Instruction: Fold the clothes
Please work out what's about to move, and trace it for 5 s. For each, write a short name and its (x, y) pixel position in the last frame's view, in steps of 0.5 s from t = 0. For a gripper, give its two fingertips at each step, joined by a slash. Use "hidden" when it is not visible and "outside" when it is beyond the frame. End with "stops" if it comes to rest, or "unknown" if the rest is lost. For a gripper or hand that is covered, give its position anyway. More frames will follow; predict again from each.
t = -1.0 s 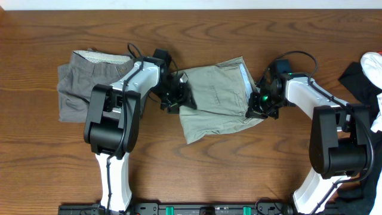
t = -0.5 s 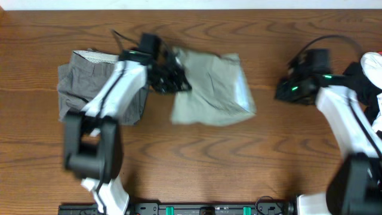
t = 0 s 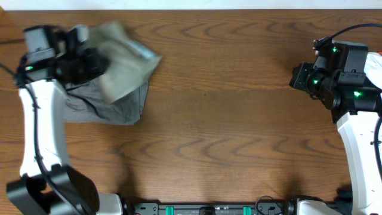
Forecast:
folded khaki shorts: (119, 61) (106, 82) stops
robot's left gripper: (105, 62)/(105, 62) (92, 116)/(104, 103) (57, 99)/(85, 83) (61, 110)/(111, 118) (61, 113)/(112, 122) (61, 114)/(112, 122) (62, 114)/(112, 122) (62, 114)/(112, 122) (62, 113)/(112, 122) (62, 113)/(112, 122) (64, 101)/(115, 114)
robot's right gripper: (293, 70)/(293, 70) (293, 70)/(293, 70) (288, 68)/(290, 69) (282, 76)/(316, 66) (286, 92)/(323, 78) (295, 94)/(337, 83) (284, 115)/(322, 105) (267, 124)/(299, 114) (263, 126)/(293, 117) stops

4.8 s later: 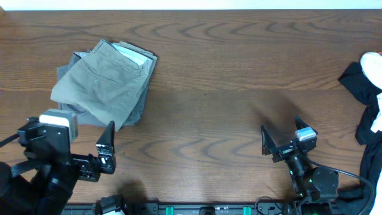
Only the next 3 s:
robot's left gripper: (64, 114)/(114, 124) (73, 85)/(120, 100) (101, 109)/(141, 124) (115, 113)/(150, 127) (121, 118)/(152, 131) stops

